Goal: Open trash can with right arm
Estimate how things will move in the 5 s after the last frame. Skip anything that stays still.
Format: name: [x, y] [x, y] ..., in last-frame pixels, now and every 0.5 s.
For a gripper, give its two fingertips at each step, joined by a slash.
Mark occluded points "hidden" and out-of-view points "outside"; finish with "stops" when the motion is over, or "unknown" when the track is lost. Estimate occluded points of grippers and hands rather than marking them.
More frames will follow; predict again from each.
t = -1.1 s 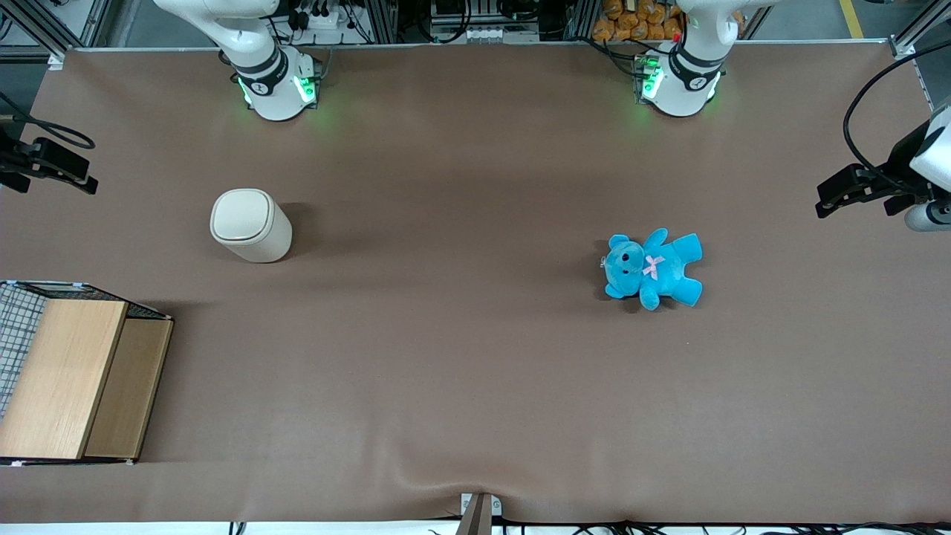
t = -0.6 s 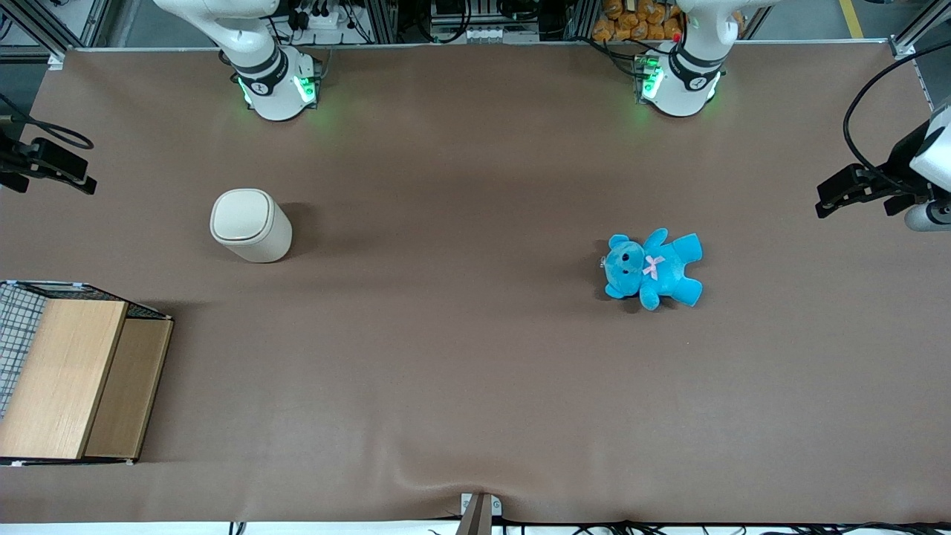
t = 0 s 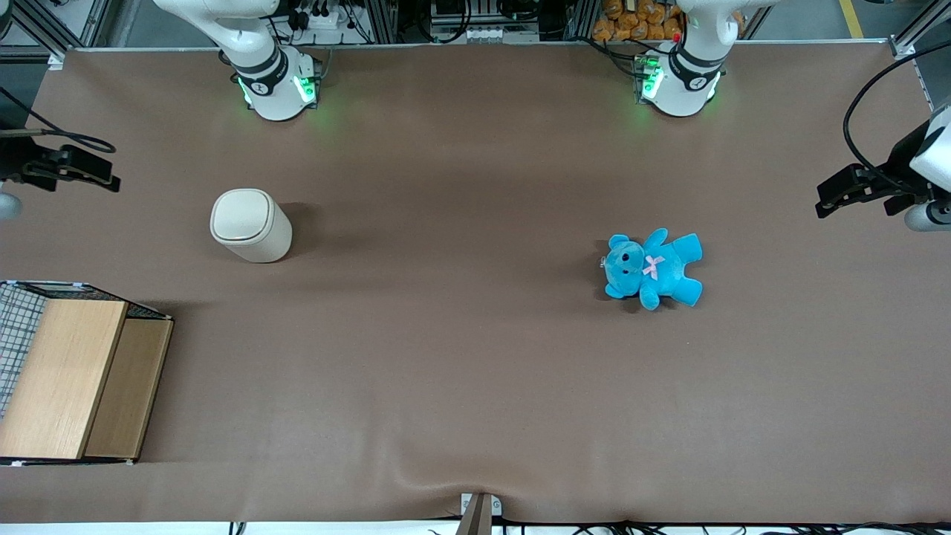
left gripper: [117, 190]/[120, 181] [153, 188]/[153, 180] [168, 184]/[168, 175] [175, 186]/[175, 177] [188, 199]/[188, 191] [206, 206]/[206, 199] [215, 210]/[215, 203] [219, 211]/[219, 205] [220, 212]/[220, 206] [221, 214]/[221, 208] [214, 208]/[214, 201]

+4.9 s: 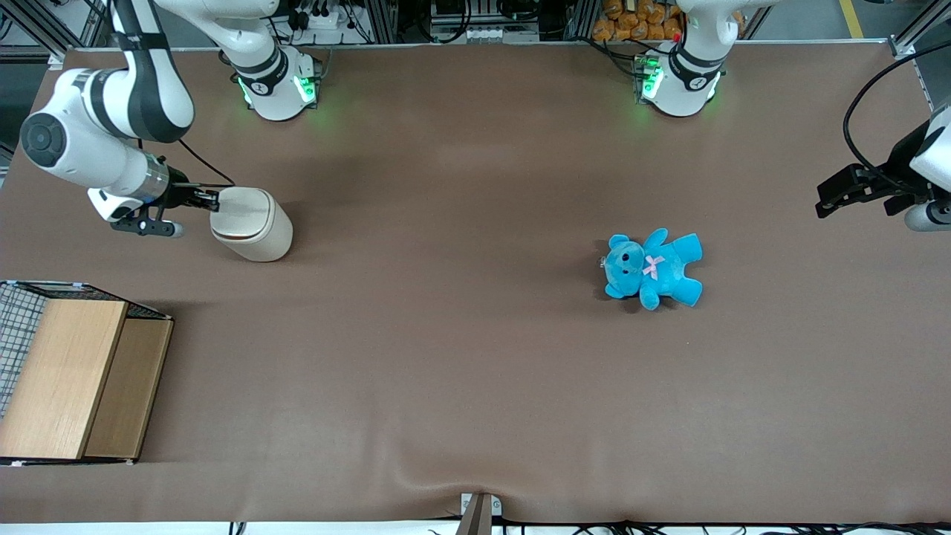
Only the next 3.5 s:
left gripper: [218, 211]/[218, 204] [201, 199]/[201, 191] [190, 195]/[192, 186] [157, 186]/[158, 176] [120, 192]/[122, 182] [80, 209]/[85, 197] [75, 211]/[79, 199] [69, 211]/[74, 199]

